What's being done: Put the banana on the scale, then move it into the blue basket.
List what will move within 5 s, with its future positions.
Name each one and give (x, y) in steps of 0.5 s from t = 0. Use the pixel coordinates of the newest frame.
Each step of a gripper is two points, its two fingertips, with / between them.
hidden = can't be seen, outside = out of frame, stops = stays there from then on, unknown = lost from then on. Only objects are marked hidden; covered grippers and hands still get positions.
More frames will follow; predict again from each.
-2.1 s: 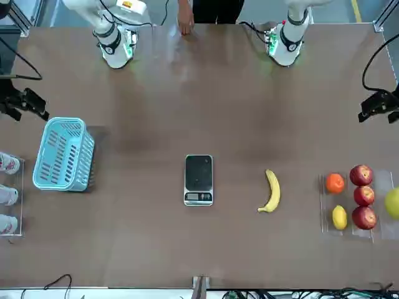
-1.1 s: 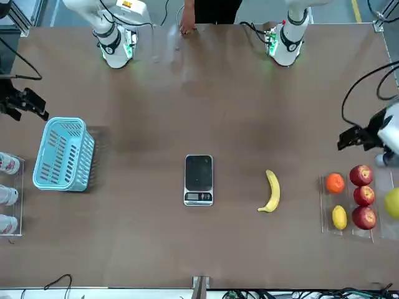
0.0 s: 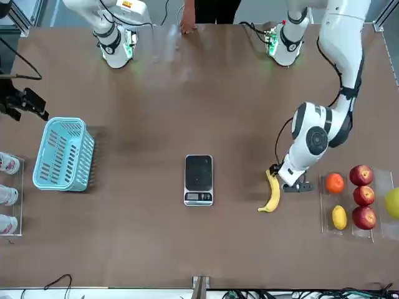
yellow banana: (273, 192) (273, 192) (273, 192) (268, 189) (252, 185) (213, 178) (205, 177) (199, 172) stops
left gripper: (47, 120)/(19, 120) (46, 121)/(18, 121) (44, 122)/(16, 122) (43, 124)/(14, 124) (42, 125)/(14, 125) (43, 125)/(14, 125) (43, 125)/(15, 125) (44, 125)/(16, 125) (46, 126)/(18, 126) (63, 128)/(35, 132) (117, 162)/(99, 170)
right gripper: (269, 176)/(287, 181) (267, 182)/(283, 188) (268, 186)/(281, 191) (265, 185)/(274, 189) (249, 180)/(259, 185) (210, 174)/(219, 178) (202, 173)/(211, 176) (195, 169)/(206, 173) (194, 168)/(211, 174) (218, 172)/(236, 178) (286, 156)/(310, 160)

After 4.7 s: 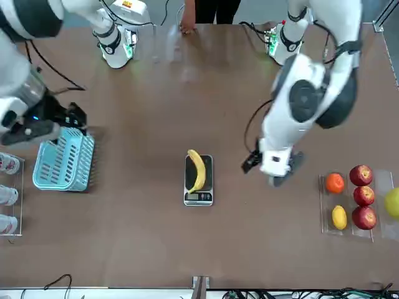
yellow banana: (199, 171) (199, 171) (199, 171) (199, 171) (199, 172) (199, 173) (181, 180) (123, 181) (59, 164) (50, 155) (64, 154)
left gripper: (85, 134)/(57, 141) (139, 181)/(127, 189) (182, 176)/(168, 181) (208, 172)/(193, 176) (206, 171)/(194, 174) (205, 171)/(197, 174) (187, 178)/(179, 181) (130, 176)/(120, 179) (66, 156)/(57, 159) (58, 150)/(50, 153) (62, 148)/(45, 155)
right gripper: (244, 172)/(265, 179) (313, 146)/(340, 147) (334, 124)/(363, 125) (348, 111)/(377, 112) stops

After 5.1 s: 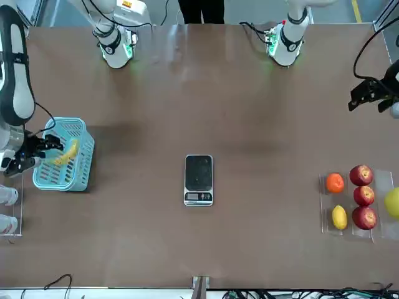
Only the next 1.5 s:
yellow banana: (68, 154) (75, 161) (80, 160) (83, 159)
left gripper: (63, 148)/(44, 156) (63, 158)/(40, 164) (51, 133)/(25, 138) (44, 118)/(16, 121)

